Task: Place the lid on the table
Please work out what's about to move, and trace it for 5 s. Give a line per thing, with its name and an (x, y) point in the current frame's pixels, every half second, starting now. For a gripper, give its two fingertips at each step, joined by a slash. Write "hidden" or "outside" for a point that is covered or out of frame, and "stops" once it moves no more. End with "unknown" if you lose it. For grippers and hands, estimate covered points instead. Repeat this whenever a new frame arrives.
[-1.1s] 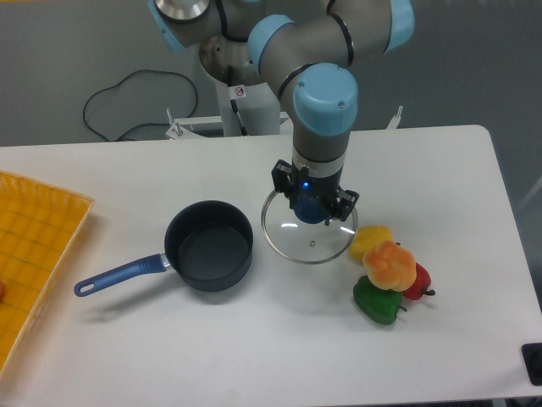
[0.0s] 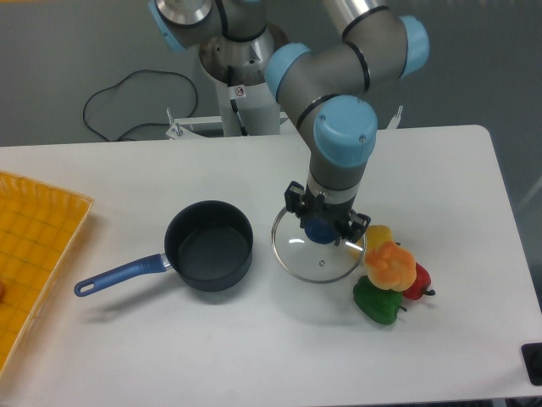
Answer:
glass lid with blue knob: (318, 242) (315, 263) (311, 281) (308, 291) (305, 300) (303, 306) (302, 310) stops
gripper: (332, 238)/(307, 227) (327, 264)/(303, 252) (324, 279)/(300, 267) (319, 294)/(295, 282) (316, 301)/(293, 290) (314, 307)/(291, 296) (313, 313)/(290, 303) (311, 315)/(288, 305) (311, 316)/(287, 305) stops

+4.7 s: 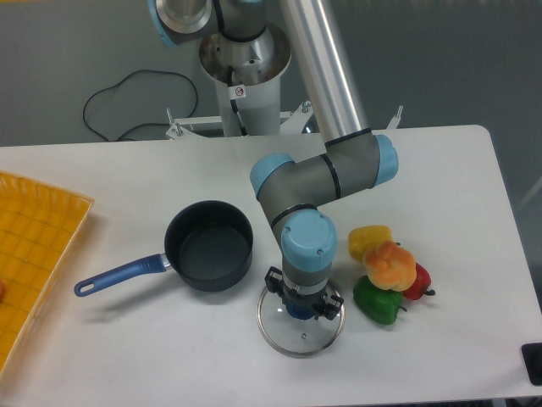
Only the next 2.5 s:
gripper: (315, 317)/(285, 304) (315, 317)/(285, 304) (318, 318)/(284, 303) (324, 317)/(281, 298) (330, 290)/(287, 269) (371, 251)/(329, 224)

